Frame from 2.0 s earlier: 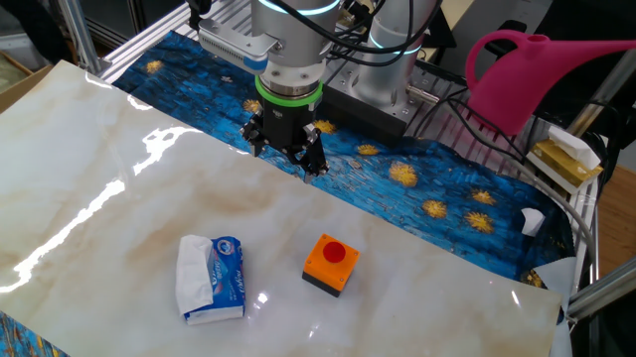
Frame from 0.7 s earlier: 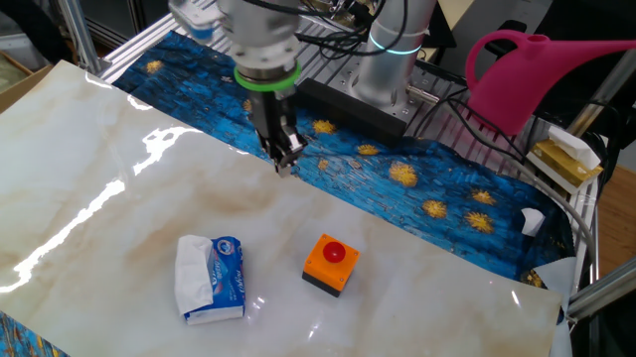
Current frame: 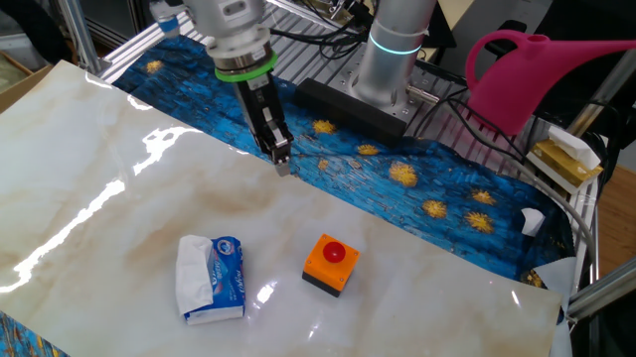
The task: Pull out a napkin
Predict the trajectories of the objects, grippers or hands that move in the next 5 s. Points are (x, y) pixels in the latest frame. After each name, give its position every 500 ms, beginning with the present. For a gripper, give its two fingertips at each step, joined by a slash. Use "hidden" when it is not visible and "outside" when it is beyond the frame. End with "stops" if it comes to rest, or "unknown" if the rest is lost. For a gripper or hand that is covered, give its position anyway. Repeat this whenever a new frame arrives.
gripper: (285, 172)/(285, 172) (286, 172)/(286, 172) (286, 172)/(286, 172) (286, 173)/(286, 173) (285, 173)/(285, 173) (284, 173)/(284, 173) (281, 172)/(281, 172) (271, 172)/(269, 171) (259, 187)/(245, 176) (242, 190)/(229, 180) (226, 189)/(209, 178)

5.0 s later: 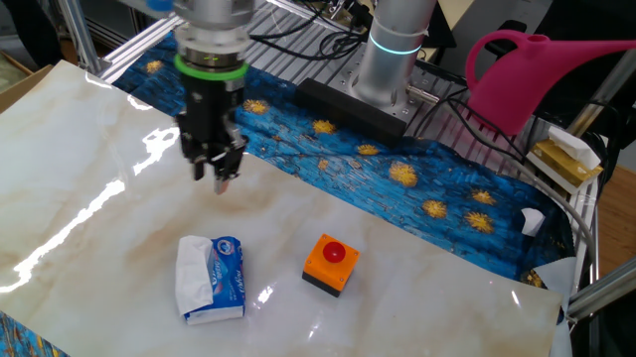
gripper: (214, 192)/(196, 181) (210, 190)/(193, 180) (201, 190)/(186, 182) (191, 191)/(174, 182) (184, 189)/(170, 182) (183, 189)/(169, 182) (183, 189)/(169, 182) (183, 189)/(169, 182) (182, 187)/(171, 182) (178, 185)/(178, 185) (179, 185)/(179, 185)

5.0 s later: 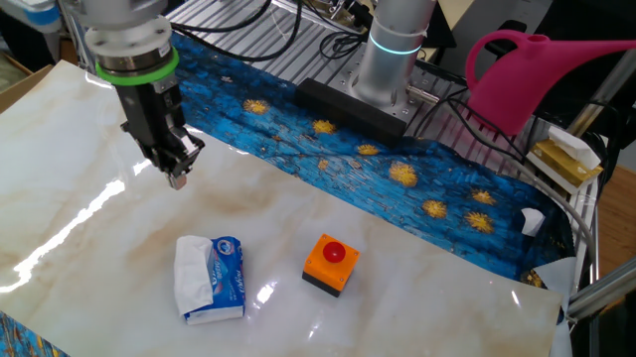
gripper: (179, 185)/(179, 185) (177, 186)/(177, 186) (177, 186)/(177, 186) (179, 183)/(179, 183) (178, 185)/(177, 185) (187, 190)/(169, 177) (187, 192)/(167, 174) (186, 191)/(170, 176) (178, 185)/(177, 184) stops

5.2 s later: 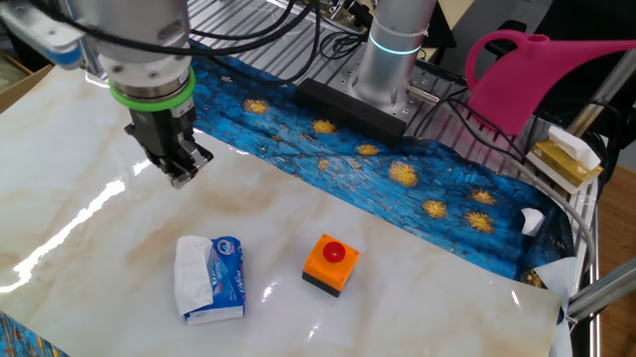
gripper: (179, 182)/(179, 182) (178, 184)/(178, 184) (175, 186)/(175, 186) (178, 183)/(178, 183) (177, 184)/(177, 184) (183, 185)/(183, 185) (186, 192)/(186, 192) (185, 209)/(185, 209) (185, 218)/(185, 218) (194, 233)/(194, 233) (192, 245)/(192, 245)

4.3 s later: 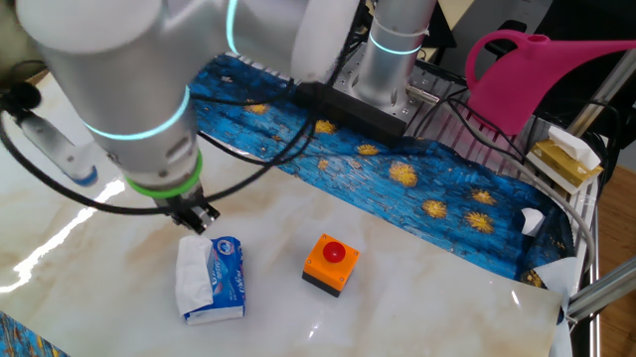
white napkin: (195, 273) (195, 273) (195, 273) (194, 275) (194, 276) (195, 279) (196, 283) (199, 286) (198, 279) (196, 275) (193, 279)
gripper: (185, 218)/(185, 218) (194, 235)/(194, 235) (192, 246)/(192, 246) (190, 253)/(190, 253) (191, 256)/(191, 256) (192, 255)/(191, 255) (198, 263)/(190, 252) (209, 273)/(188, 242) (214, 278)/(188, 241) (210, 272)/(191, 251) (202, 261)/(200, 259)

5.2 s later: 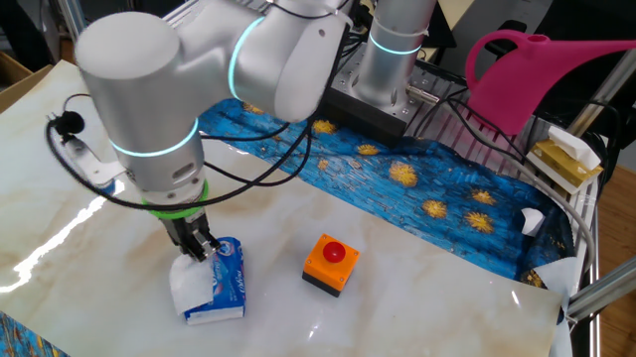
white napkin: (192, 280) (184, 270) (174, 253) (170, 235) (180, 222) (187, 216) (190, 217) (186, 218) stops
gripper: (198, 257)/(198, 257) (177, 246)/(177, 246) (153, 219)/(153, 219) (155, 205)/(155, 205) (169, 186)/(169, 186) (169, 187)/(169, 187) (170, 190)/(170, 190) (166, 197)/(166, 197) stops

